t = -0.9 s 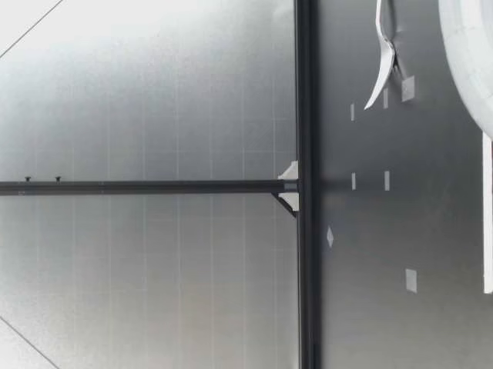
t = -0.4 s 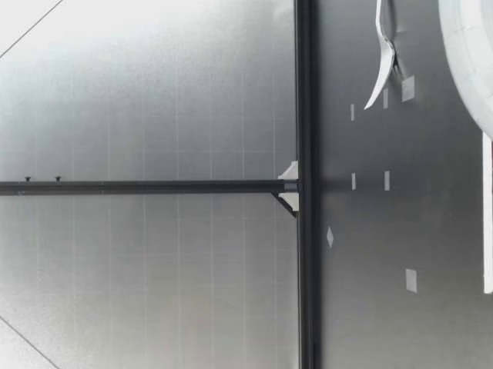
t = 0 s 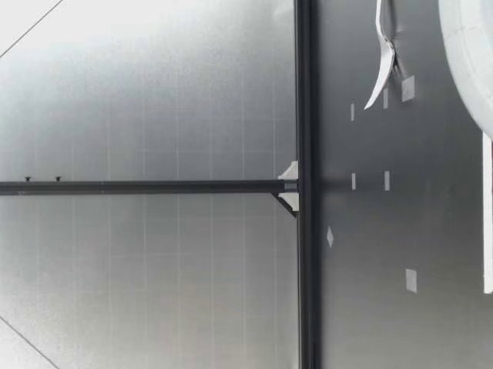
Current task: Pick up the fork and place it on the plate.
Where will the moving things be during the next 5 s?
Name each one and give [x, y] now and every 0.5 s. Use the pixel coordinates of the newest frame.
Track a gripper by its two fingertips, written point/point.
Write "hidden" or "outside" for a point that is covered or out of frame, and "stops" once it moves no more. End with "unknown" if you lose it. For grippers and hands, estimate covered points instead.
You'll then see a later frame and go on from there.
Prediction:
white plastic fork: [384, 40] [384, 40] [384, 40] [384, 40] [384, 40] [385, 40] [345, 62] [138, 173] [30, 271] [12, 314] [12, 331]
left gripper: outside [173, 7]/[166, 19] [311, 31]/[305, 38] [355, 17]/[344, 28] [375, 21]/[363, 28] [384, 20]/[376, 26] [348, 45]/[345, 48] [131, 177]/[136, 167] outside outside outside

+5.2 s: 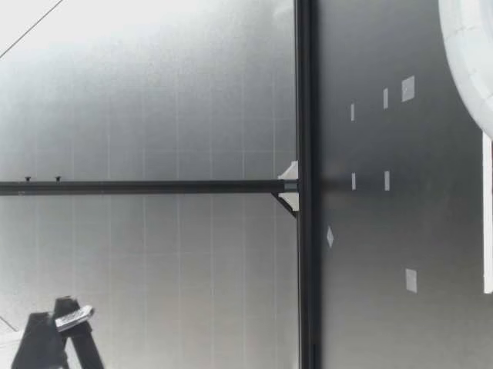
white plastic fork: [12, 339] [14, 344] [15, 347] hidden [225, 322] [442, 259] hidden hidden hidden hidden hidden
left gripper: outside outside outside outside [33, 163]/[63, 152] [81, 169]/[103, 158] [97, 163]/[118, 152] [111, 158]/[130, 147] [113, 157]/[132, 146] [92, 153]/[113, 143] [59, 146]/[81, 141]
right gripper: [41, 313]/[66, 298] [46, 313]/[63, 303] [63, 325]/[74, 319] [120, 367]/[126, 364] outside outside outside outside outside outside [278, 309]/[263, 277]

